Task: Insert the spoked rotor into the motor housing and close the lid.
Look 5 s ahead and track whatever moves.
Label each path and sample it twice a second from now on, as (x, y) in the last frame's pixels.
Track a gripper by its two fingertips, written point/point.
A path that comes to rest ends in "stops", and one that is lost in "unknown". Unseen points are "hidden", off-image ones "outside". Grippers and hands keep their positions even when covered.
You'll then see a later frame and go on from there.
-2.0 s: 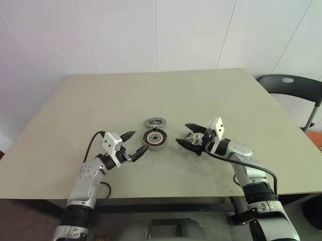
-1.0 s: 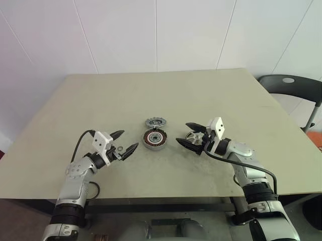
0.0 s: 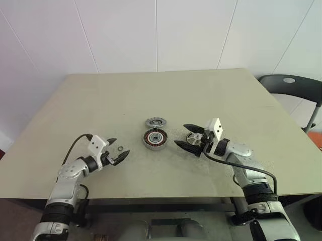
small metal ring: (120, 149) (122, 148) (124, 147) hidden hidden hidden hidden hidden hidden (159, 135) (159, 135)
left gripper: (117, 139)/(130, 150) (121, 139)/(134, 151) (121, 140)/(134, 150) (125, 141)/(136, 149) (129, 144)/(135, 148) (133, 146)/(134, 148) (138, 138)/(140, 140) (166, 130)/(167, 132) (164, 130)/(166, 132) (162, 131)/(163, 132) (161, 132)/(162, 133)
right gripper: (183, 125)/(174, 141) (181, 129)/(174, 147) (180, 130)/(174, 149) (180, 130)/(174, 149) (180, 129)/(174, 148) (181, 129)/(174, 148) (181, 129)/(174, 147) (180, 128)/(173, 146) stops

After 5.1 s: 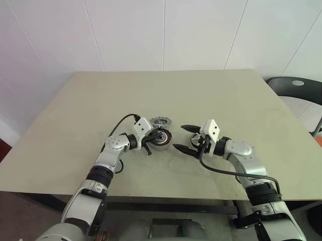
small metal ring: (159, 136) (159, 137) (159, 137) (159, 137) (160, 137) (162, 139) (164, 141) (165, 141) (165, 141) stops
motor housing with copper coils: (160, 139) (160, 139) (160, 139) (160, 139) (161, 140) (163, 141) (165, 143) (165, 143) (166, 144) stops
grey ribbed motor lid: (161, 122) (161, 122) (161, 122) (161, 122) (161, 123) (163, 124) (166, 126) stops
left gripper: (161, 132)/(162, 134) (155, 126)/(160, 134) (153, 125)/(158, 133) (151, 123)/(156, 132) (153, 125)/(157, 132) (156, 128)/(159, 132) (159, 131)/(161, 133) (161, 134)/(163, 135) (163, 136)/(165, 137) (166, 136)/(167, 138) (166, 137)/(168, 138)

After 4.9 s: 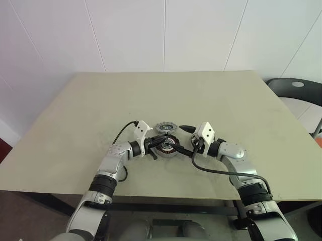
left gripper: (166, 137)/(168, 138) (166, 137)/(168, 138) (168, 141)/(169, 142) (165, 137)/(171, 146) (169, 131)/(170, 133) (168, 137)/(170, 139) (165, 138)/(167, 140) (168, 138)/(169, 140) (169, 142)/(170, 144) (166, 136)/(167, 138) (172, 144)/(173, 146)

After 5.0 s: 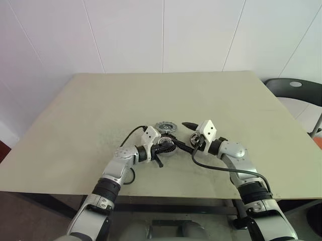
small metal ring: (166, 143) (165, 140) (166, 140) (167, 141) hidden (155, 135) hidden (155, 135) stops
motor housing with copper coils: (165, 145) (165, 142) (166, 142) (165, 142) (158, 139) (154, 137) stops
left gripper: (172, 144)/(173, 146) (163, 134)/(164, 136) (167, 138)/(168, 140) (170, 139)/(172, 141) (172, 129)/(174, 131) (156, 126)/(158, 127) (156, 130)/(158, 132) (156, 132)/(158, 133) (156, 132)/(157, 133) (155, 132)/(156, 133) (158, 114)/(160, 116)

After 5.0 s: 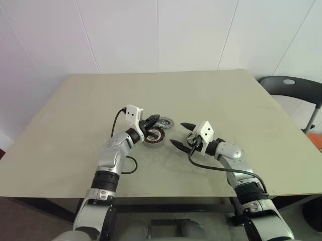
left gripper: (158, 114)/(160, 116) (157, 128)/(159, 129) (157, 127)/(159, 128) (154, 110)/(156, 111) (157, 121)/(159, 122) (155, 110)/(157, 111) (159, 123)/(160, 125) (156, 111)/(157, 112) (150, 129)/(151, 131) (163, 132)/(164, 134) (161, 133)/(162, 134)

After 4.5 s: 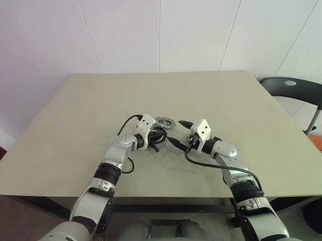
left gripper: (163, 132)/(164, 134) (161, 133)/(162, 134) (159, 133)/(160, 135) (156, 134)/(157, 136) (154, 131)/(155, 133) (158, 132)/(159, 134) (154, 135)/(155, 137) (150, 133)/(151, 135) (155, 135)/(156, 137) (153, 134)/(154, 136) (152, 135)/(153, 137)
right gripper: (178, 121)/(167, 137) (178, 121)/(167, 136) (178, 121)/(167, 136) (178, 120)/(166, 136) (177, 120)/(166, 136) (177, 120)/(166, 136) (177, 121)/(166, 136) (177, 121)/(166, 136) (177, 123)/(167, 139) (177, 126)/(168, 142) (178, 128)/(169, 144)

